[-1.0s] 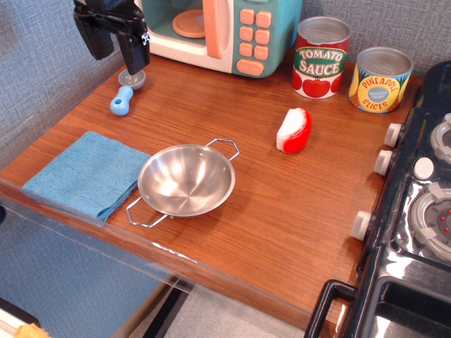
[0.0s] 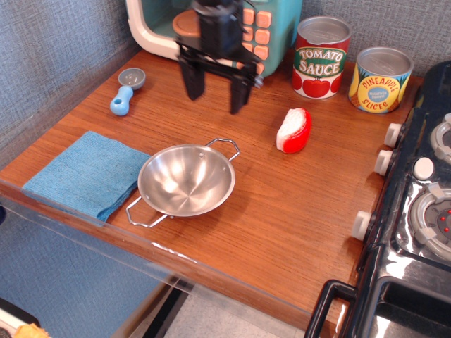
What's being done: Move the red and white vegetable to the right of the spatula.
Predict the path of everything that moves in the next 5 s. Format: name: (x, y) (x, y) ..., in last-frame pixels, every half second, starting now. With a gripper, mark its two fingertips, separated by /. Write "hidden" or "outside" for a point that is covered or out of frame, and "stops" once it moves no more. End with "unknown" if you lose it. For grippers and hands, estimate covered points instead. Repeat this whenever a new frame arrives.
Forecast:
red and white toy vegetable: (294, 130) (307, 130) (311, 130) (309, 129) (302, 126) (282, 119) (214, 76) (166, 81) (166, 94) (173, 104) (173, 104)
black robot gripper: (195, 98)/(235, 113) (251, 114)/(296, 127) (249, 91)/(299, 105) (275, 115)/(322, 127) (279, 134)/(321, 147) (266, 129)/(298, 138) (199, 85)/(234, 95) (152, 91)/(182, 99) (153, 103)/(182, 110) (154, 97)/(191, 108) (129, 47)/(168, 58)

